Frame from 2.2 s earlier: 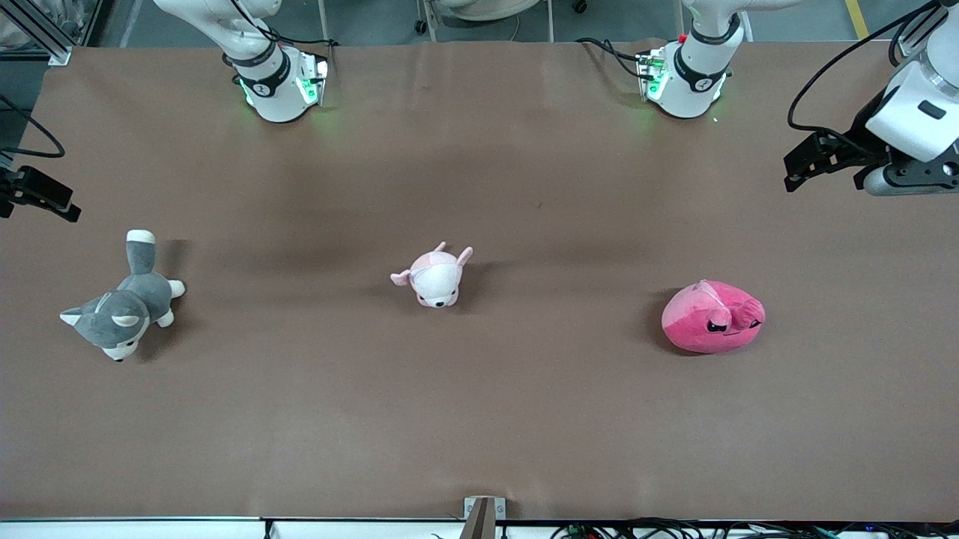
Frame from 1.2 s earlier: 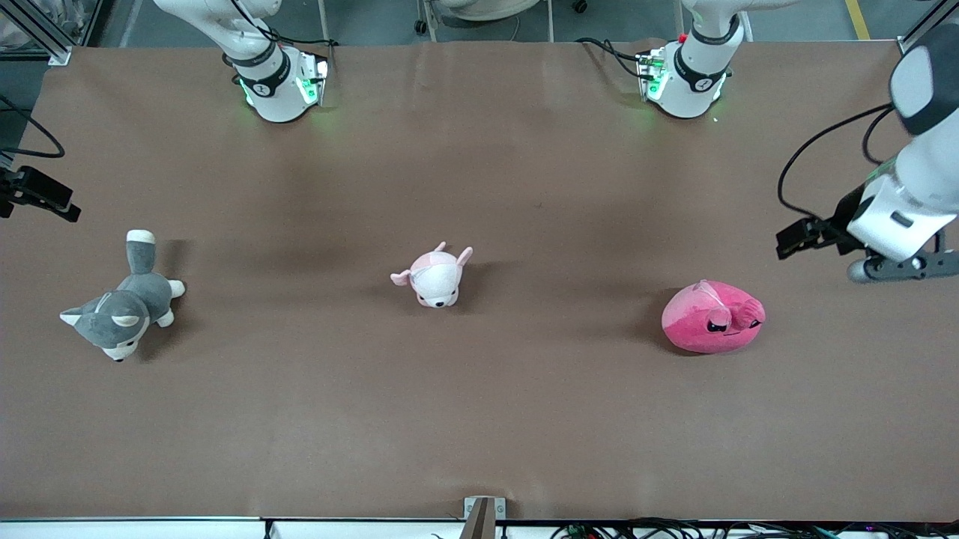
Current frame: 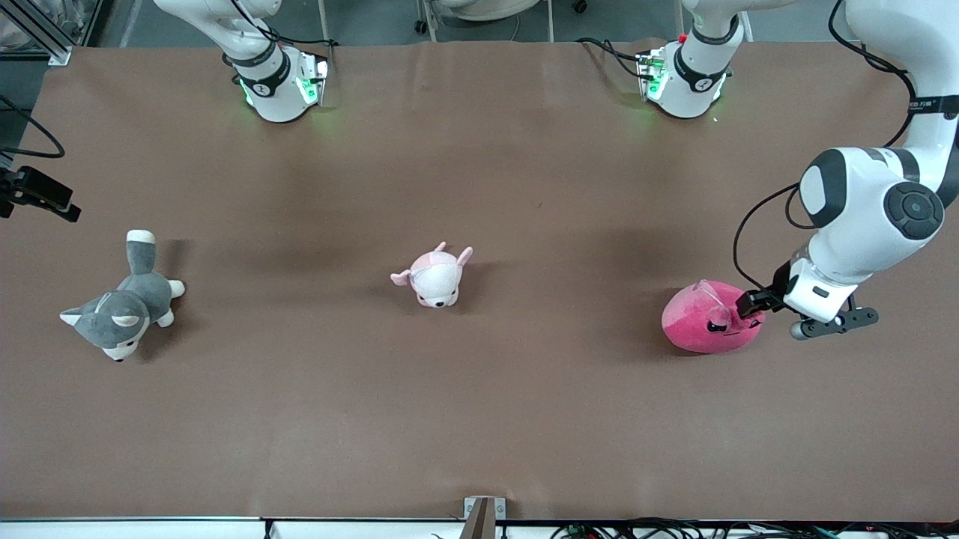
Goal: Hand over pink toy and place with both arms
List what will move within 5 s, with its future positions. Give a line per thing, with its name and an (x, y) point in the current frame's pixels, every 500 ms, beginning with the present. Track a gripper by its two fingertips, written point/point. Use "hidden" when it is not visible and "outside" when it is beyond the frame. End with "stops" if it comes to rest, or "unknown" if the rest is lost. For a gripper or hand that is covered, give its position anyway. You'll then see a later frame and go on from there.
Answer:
bright pink round plush toy: (713, 317) (716, 315) (688, 290) (607, 261) (489, 230) (413, 216) (374, 214) (361, 214) (360, 213) (361, 212) (367, 210)
robot's left gripper: (743, 315)/(774, 308) (759, 315)/(764, 314) (742, 297)/(746, 296) (633, 242)/(638, 241) (486, 205)/(491, 204) (398, 180)/(403, 180) (368, 190)/(373, 190) (363, 192)/(368, 191) stops
robot's right gripper: (12, 212)/(75, 216) (12, 212)/(75, 216) (12, 212)/(75, 216) (13, 212)/(75, 216) (51, 215)/(105, 215) (141, 220)/(186, 211) (222, 236)/(255, 230) (262, 221)/(291, 217) (296, 213)/(326, 207) (309, 211)/(342, 204) (315, 213)/(331, 210)

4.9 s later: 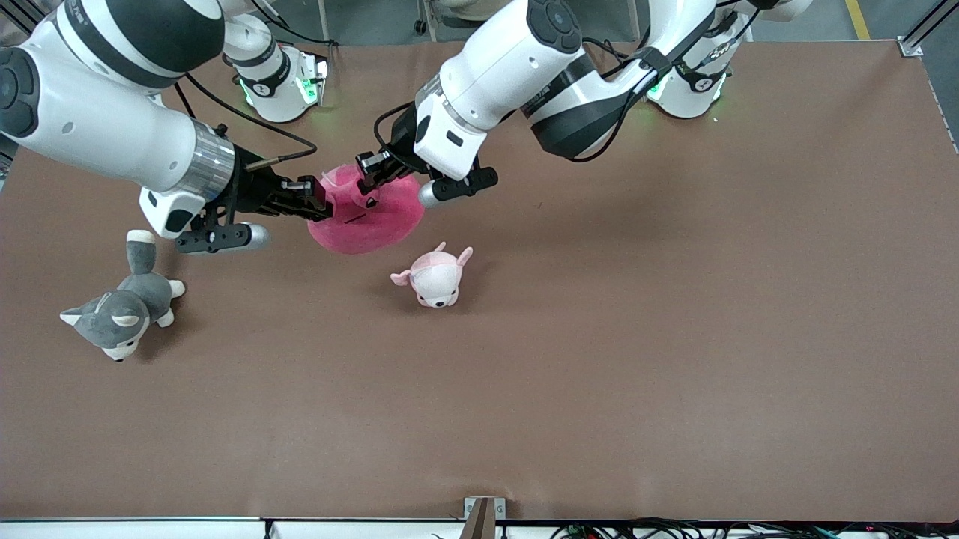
bright pink round plush toy: (366, 211) (368, 211) (358, 213) (335, 217) (301, 229) (249, 258) (250, 278) (262, 291) (275, 293) (273, 296) (268, 298)
robot's left gripper: (360, 190)/(365, 189) (360, 191)/(366, 189) (363, 202)/(391, 192) (462, 239)/(506, 215) (597, 266)/(647, 242) (700, 275)/(758, 259) (806, 224)/(873, 221) (805, 184)/(872, 183) (781, 183)/(846, 179) (783, 184)/(847, 178) (790, 185)/(854, 179)
robot's right gripper: (314, 213)/(332, 211) (321, 207)/(326, 207) (319, 200)/(324, 199) (317, 197)/(322, 196) (248, 219)/(253, 219) (206, 252)/(210, 252) (215, 276)/(219, 277) (228, 289)/(231, 290) (240, 294)/(243, 295) (230, 303)/(244, 305) (126, 297)/(167, 298)

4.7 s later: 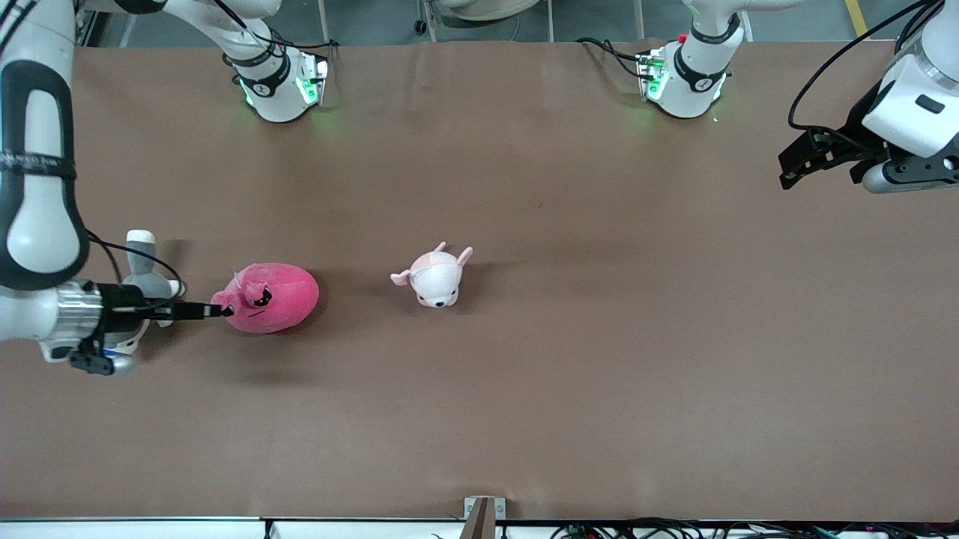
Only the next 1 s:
robot's right gripper: (193, 307)/(218, 310) (72, 282)/(125, 282) outside/(61, 227)

